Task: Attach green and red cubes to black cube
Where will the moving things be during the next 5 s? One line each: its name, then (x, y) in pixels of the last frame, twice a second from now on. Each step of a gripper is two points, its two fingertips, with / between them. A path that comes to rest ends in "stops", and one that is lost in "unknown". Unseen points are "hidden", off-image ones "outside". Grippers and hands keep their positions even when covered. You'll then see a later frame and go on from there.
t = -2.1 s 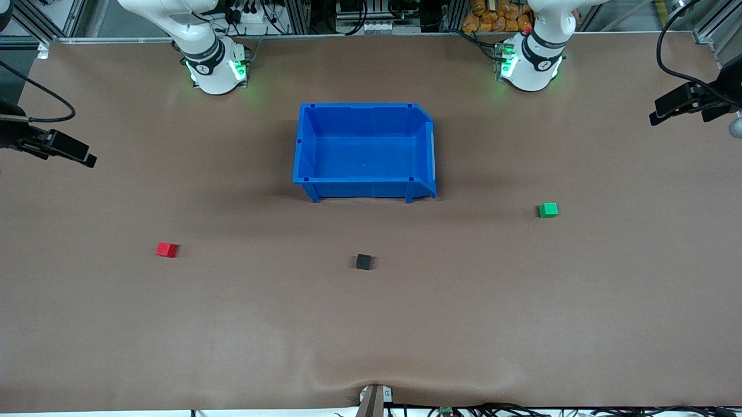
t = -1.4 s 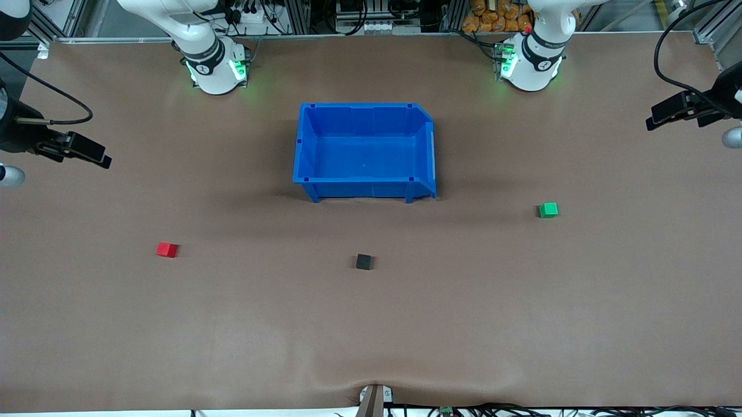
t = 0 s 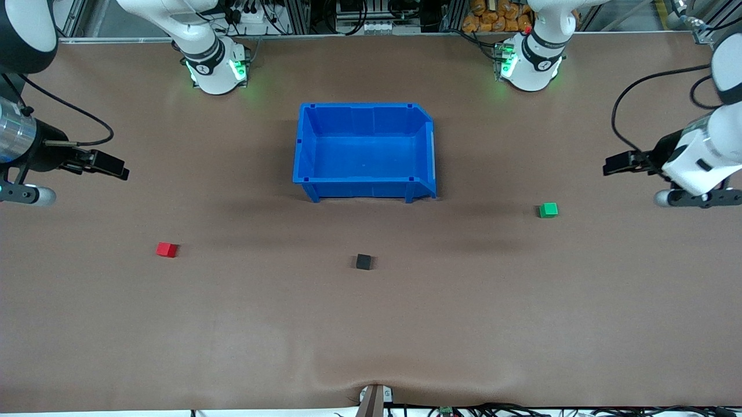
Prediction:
robot's left gripper: (608, 175)/(650, 174) (588, 187)/(627, 186) (577, 192)/(613, 192) (567, 196)/(601, 196) (563, 197)/(598, 197) (546, 213)/(578, 213) (545, 215)/(575, 215) (541, 216)/(569, 214) (542, 215)/(566, 213) (542, 215)/(563, 213) (544, 214)/(558, 213)
robot's right gripper: (84, 170)/(125, 175) (67, 181)/(106, 189) (89, 196)/(126, 204) (97, 202)/(132, 210) (105, 206)/(138, 216) (133, 222)/(164, 230) (145, 246)/(174, 254) (151, 245)/(178, 250) (154, 244)/(178, 248) (161, 246)/(173, 248) (152, 260)/(165, 257)

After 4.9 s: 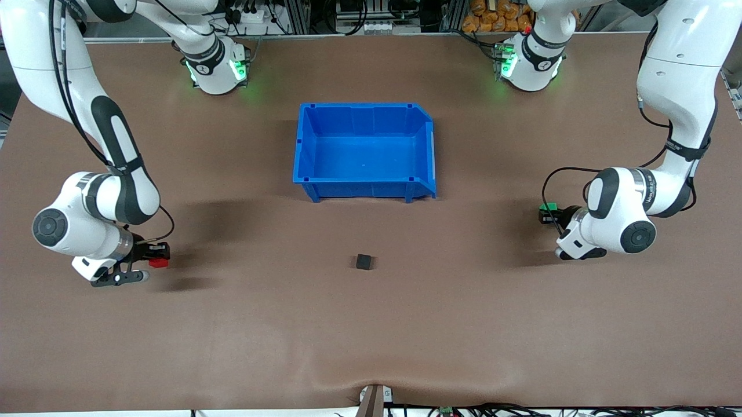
red cube: (159, 261) (161, 272) (195, 280) (238, 279) (270, 277) hidden hidden hidden hidden hidden hidden
green cube: (548, 210) (551, 212) (550, 219) (542, 227) (527, 235) (504, 241) (477, 251) (451, 260) (434, 265) (421, 268) (409, 270)
robot's left gripper: (543, 214)/(559, 213) (547, 217)/(559, 215) (548, 224)/(560, 220) (542, 232)/(552, 225) (525, 241)/(533, 231) (508, 249)/(512, 237) (470, 259)/(472, 246) (452, 266)/(452, 253) (434, 270)/(433, 256) (424, 272)/(421, 259) (415, 274)/(411, 262)
robot's right gripper: (154, 258)/(167, 256) (154, 273)/(166, 264) (185, 286)/(193, 273) (232, 288)/(235, 274) (281, 278)/(281, 264) (291, 274)/(293, 260) (321, 269)/(324, 256) (339, 267)/(341, 254) (345, 267)/(347, 255) (344, 271)/(349, 247) (346, 272)/(351, 241)

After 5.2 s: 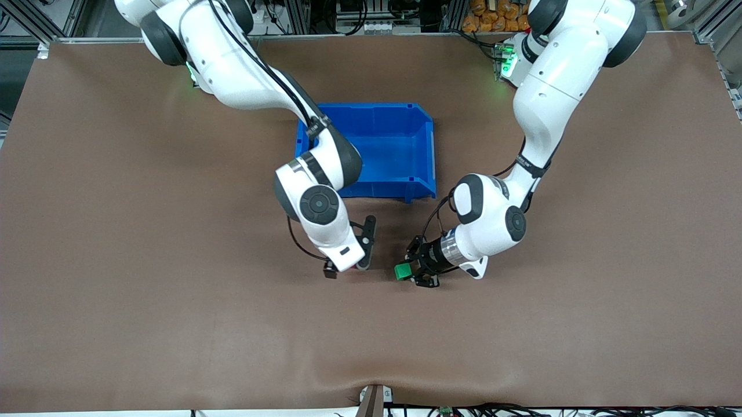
green cube: (403, 271) (395, 269) (387, 266) (381, 264) (380, 262) (378, 260) stops
robot's left gripper: (405, 276)/(402, 263) (393, 278)/(390, 266) (384, 275)/(381, 263) (383, 266)/(381, 254) (382, 266)/(380, 253) (379, 264)/(377, 252) (377, 263)/(376, 250) (378, 267)/(378, 242) (402, 262)/(412, 229) (471, 241)/(493, 210) (561, 216)/(590, 186)
robot's right gripper: (334, 269)/(340, 237) (241, 284)/(261, 248) (142, 271)/(175, 237) (80, 225)/(122, 203) (53, 198)/(96, 186) (60, 157)/(104, 156) (51, 148)/(95, 151) (50, 143)/(94, 145) (52, 136)/(96, 137) (51, 136)/(95, 137) (61, 137)/(106, 136)

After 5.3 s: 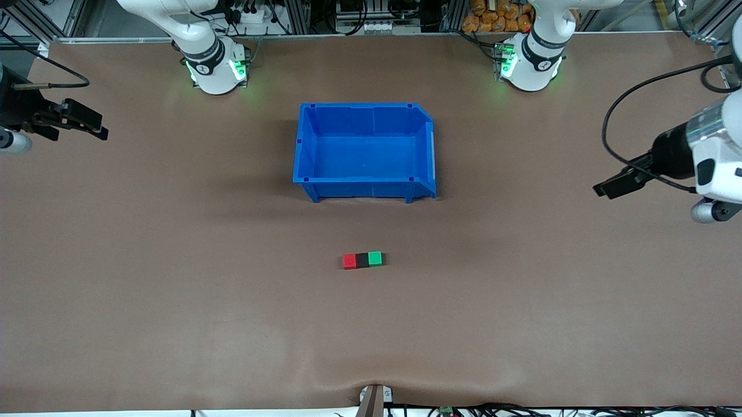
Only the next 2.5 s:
robot's left gripper: (602, 192)/(636, 167) (633, 162)/(674, 148) (634, 123)/(680, 114) (623, 107)/(669, 100) (636, 117)/(685, 108) (640, 120)/(689, 112)

